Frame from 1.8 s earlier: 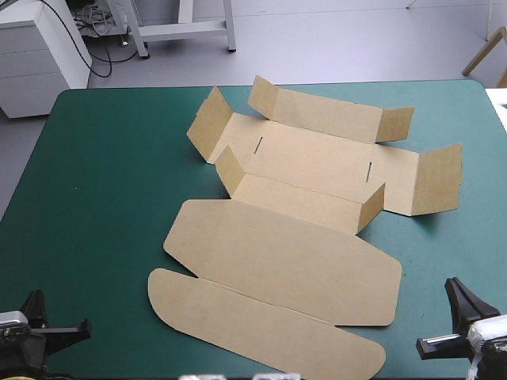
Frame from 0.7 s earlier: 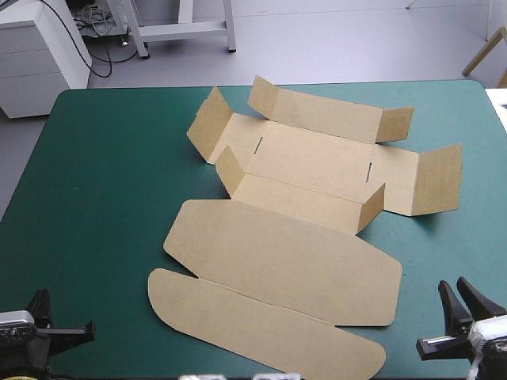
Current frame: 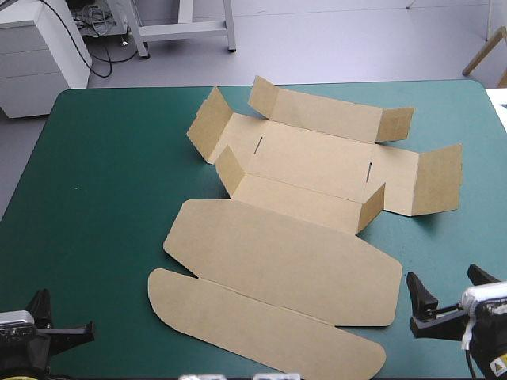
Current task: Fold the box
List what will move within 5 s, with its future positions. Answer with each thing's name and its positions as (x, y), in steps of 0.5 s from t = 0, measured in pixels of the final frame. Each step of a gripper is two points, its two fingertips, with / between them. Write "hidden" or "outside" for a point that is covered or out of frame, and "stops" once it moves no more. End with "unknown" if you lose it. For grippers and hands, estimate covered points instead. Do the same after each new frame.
brown cardboard box: (297, 227) (297, 227) (297, 227) (297, 227) (298, 228) (289, 235) (281, 246) (278, 254) (266, 249) (256, 252) (256, 252)
right gripper: (410, 273)/(473, 265) (393, 213)/(455, 212) (374, 209)/(432, 213) (356, 206)/(409, 216) (360, 211)/(385, 216) (355, 211)/(360, 212) (328, 202)/(332, 201) (297, 192)/(299, 187) (274, 188)/(274, 183) (250, 183)/(256, 170) (251, 172)/(274, 146)

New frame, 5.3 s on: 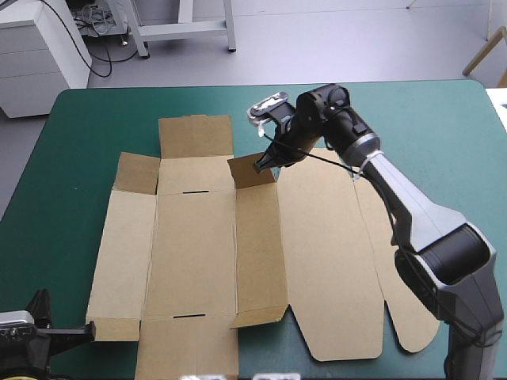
left gripper: (40, 291)/(47, 289) (31, 292)/(55, 288) (10, 293)/(71, 283) (2, 274)/(70, 264) (1, 234)/(64, 227) (15, 231)/(80, 227) (41, 246)/(96, 241) (91, 276)/(125, 264) (114, 280)/(148, 270) (130, 276)/(155, 270) (132, 255)/(137, 252)
right gripper: (265, 166)/(302, 147) (310, 182)/(351, 160) (357, 227)/(406, 201) (385, 258)/(435, 236) (404, 280)/(436, 269) (418, 295)/(425, 289) stops

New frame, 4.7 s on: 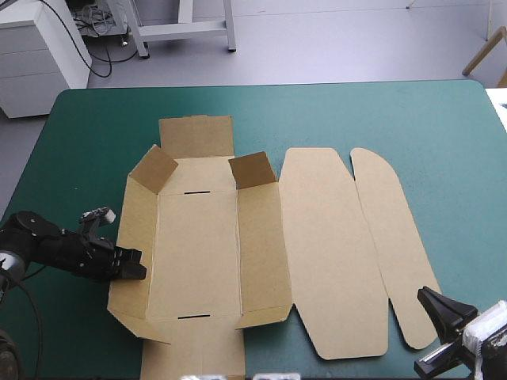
brown cardboard box: (264, 250) (256, 237) (283, 249) (268, 252) (253, 254) (256, 255) (264, 256) (270, 256) stops
left gripper: (141, 275)/(147, 272) (127, 238)/(132, 234) (161, 205)/(166, 201) (182, 180)/(184, 176) (202, 156)/(203, 150) (213, 159)/(213, 153) (221, 168)/(221, 161) (228, 175)/(228, 168) stops
right gripper: (418, 294)/(425, 287) (417, 294)/(424, 287) (417, 294)/(424, 287) (417, 292)/(423, 286) (416, 291)/(422, 284) (416, 291)/(422, 284) (416, 291)/(422, 284) (416, 291)/(422, 284) (412, 293)/(427, 282) (404, 285)/(431, 271) (381, 216)/(423, 206)

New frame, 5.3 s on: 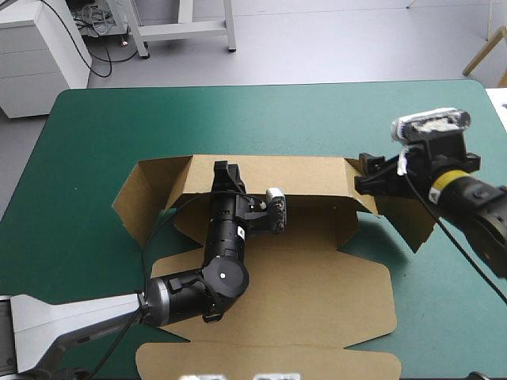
brown cardboard box: (273, 259) (273, 259) (272, 259) (269, 260) (269, 260) (266, 258) (261, 254) (256, 248) (253, 247) stops
left gripper: (228, 178)/(228, 171) (228, 178)/(228, 171) (228, 178)/(228, 171) (228, 178)/(228, 171) (229, 178)/(229, 171) (227, 176)/(227, 168) (223, 170)/(223, 163) (227, 162)/(227, 155) stops
right gripper: (362, 157)/(411, 150) (359, 139)/(409, 131) (370, 157)/(421, 155) (377, 174)/(429, 172) (381, 189)/(433, 186) (379, 181)/(431, 179) (377, 174)/(428, 173) (375, 172)/(427, 171) (373, 197)/(424, 196) (346, 212)/(394, 207) (320, 212)/(363, 202)

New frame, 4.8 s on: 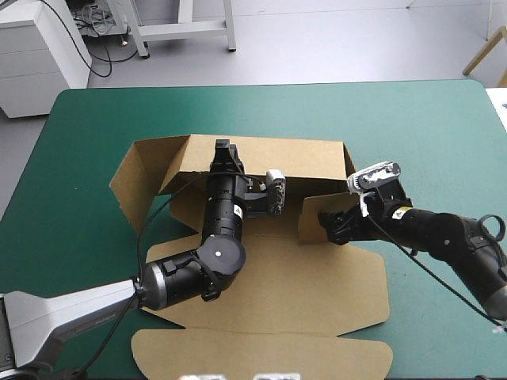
brown cardboard box: (250, 248) (248, 249) (241, 249) (249, 253) (265, 245) (281, 229) (284, 229) (284, 229) (284, 229) (282, 230) (279, 233)
left gripper: (228, 160)/(228, 153) (226, 160)/(226, 153) (219, 159)/(219, 151) (225, 179)/(223, 141) (239, 195)/(239, 143) (246, 202)/(248, 150) (242, 203)/(241, 153) (120, 114)/(163, 144) (51, 144)/(80, 146) (72, 193)/(75, 168) (78, 194)/(77, 168)
right gripper: (320, 217)/(365, 207) (319, 202)/(358, 192) (323, 195)/(330, 192) (323, 195)/(330, 192) (334, 181)/(341, 179) (347, 164)/(354, 162) (349, 163)/(356, 161) (349, 163)/(356, 161) (349, 163)/(356, 161) (350, 157)/(357, 155) (349, 146)/(359, 145)

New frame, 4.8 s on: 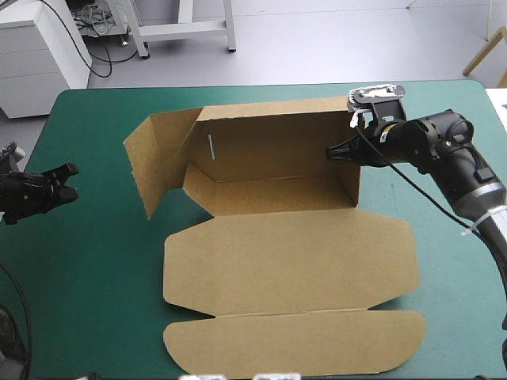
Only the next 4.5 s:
brown cardboard box: (279, 230) (279, 240) (279, 251) (280, 259) (280, 259) (280, 259) (280, 258) (280, 257) (285, 253) (275, 236)
left gripper: (77, 195)/(77, 169) (80, 192)/(77, 166) (83, 190)/(78, 163) stops
right gripper: (353, 144)/(359, 143) (340, 150)/(359, 147) (328, 156)/(359, 151) (320, 154)/(362, 147) (326, 136)/(372, 126) (325, 154)/(370, 145) (320, 181)/(359, 173) (325, 188)/(349, 184) (334, 177)/(341, 175) (339, 153)/(345, 152)

